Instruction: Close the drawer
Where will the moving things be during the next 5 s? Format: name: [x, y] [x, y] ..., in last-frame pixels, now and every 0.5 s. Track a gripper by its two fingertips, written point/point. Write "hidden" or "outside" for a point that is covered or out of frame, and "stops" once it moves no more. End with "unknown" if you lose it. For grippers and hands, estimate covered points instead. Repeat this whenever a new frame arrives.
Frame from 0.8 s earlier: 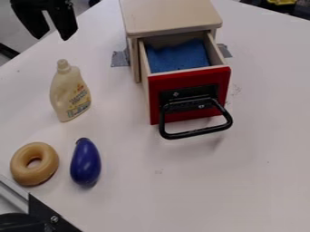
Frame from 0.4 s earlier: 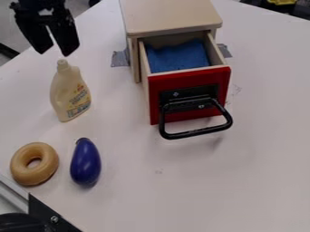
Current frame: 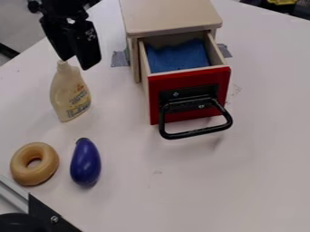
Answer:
red-front wooden drawer: [183, 80] [183, 80] [183, 80] [183, 80] [183, 80] [183, 80] [183, 80] [183, 80] [183, 80] [178, 66] [173, 56]
black robot gripper: [68, 58]/[92, 65] [94, 91]/[115, 104] [120, 125]/[139, 144] [134, 140]/[152, 158] [147, 161]/[160, 177] [146, 164]/[153, 176] [140, 134]/[143, 142] [158, 128]/[163, 135] [172, 129]/[178, 135] [171, 106]/[178, 112] [166, 90]/[172, 95]

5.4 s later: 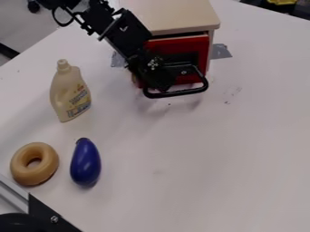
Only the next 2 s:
black robot gripper: [162, 82]/[169, 88] [145, 72]/[154, 76] [108, 37]/[124, 40] [85, 50]/[102, 57] [84, 89]/[95, 102]

